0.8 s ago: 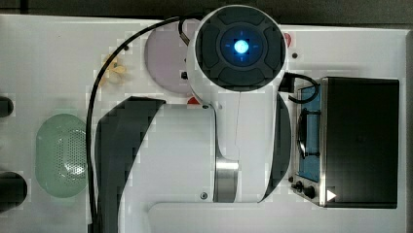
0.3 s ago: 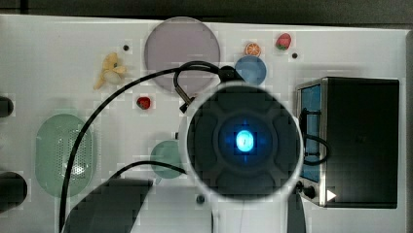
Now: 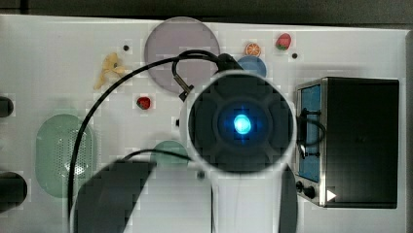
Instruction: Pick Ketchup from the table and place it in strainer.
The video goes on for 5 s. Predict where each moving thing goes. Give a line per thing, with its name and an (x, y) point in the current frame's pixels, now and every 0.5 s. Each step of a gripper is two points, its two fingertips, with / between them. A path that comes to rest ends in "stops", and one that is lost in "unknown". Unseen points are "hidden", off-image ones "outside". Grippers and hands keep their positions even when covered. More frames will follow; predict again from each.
red ketchup bottle: hidden hidden hidden hidden hidden hidden (204, 118) (203, 117) hidden (129, 134) (73, 150)
gripper: (230, 141)/(198, 106) (226, 126)/(195, 108) (217, 121)/(185, 117) (210, 110)/(181, 113) (211, 125)/(184, 129) (213, 120)/(187, 123) (209, 123)/(190, 126) (209, 130)/(189, 133) (195, 121)/(170, 126) (129, 141)/(102, 143) (70, 159)/(43, 159)

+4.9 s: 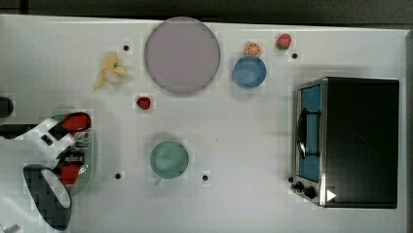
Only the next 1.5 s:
gripper: (79, 156)/(54, 156) (58, 164)/(30, 162) (76, 165)/(45, 160) (104, 154)/(73, 141)

